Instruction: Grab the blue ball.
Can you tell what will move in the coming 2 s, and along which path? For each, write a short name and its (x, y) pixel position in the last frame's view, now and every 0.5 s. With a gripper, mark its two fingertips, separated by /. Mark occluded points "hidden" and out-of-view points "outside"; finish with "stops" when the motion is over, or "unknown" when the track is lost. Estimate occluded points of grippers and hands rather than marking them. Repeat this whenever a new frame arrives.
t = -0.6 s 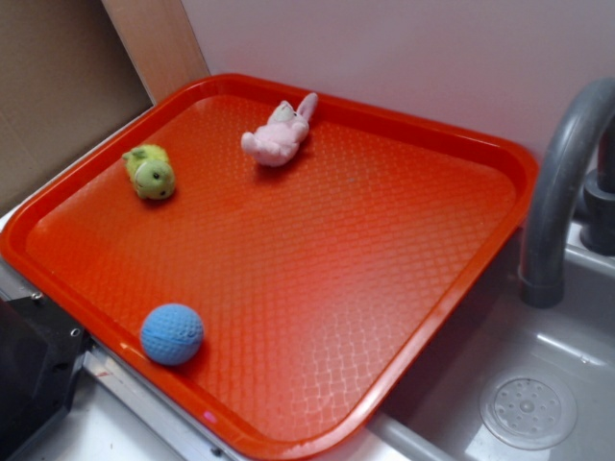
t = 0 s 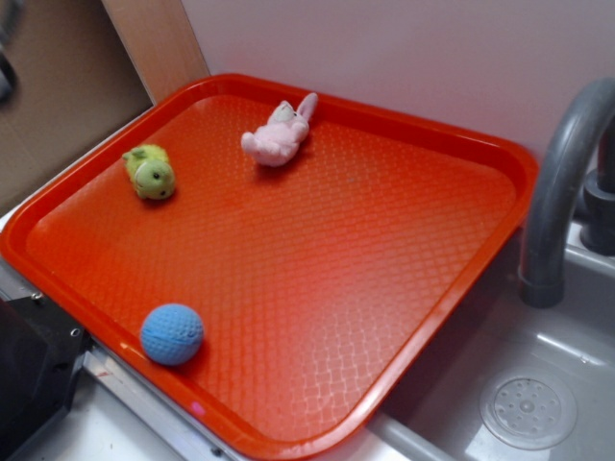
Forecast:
blue ball: (172, 334) (172, 334) (172, 334) (143, 285) (75, 159)
black robot gripper: outside (50, 270)/(109, 216) (134, 357)/(185, 313) (120, 299)/(164, 268) (49, 169)/(98, 141)

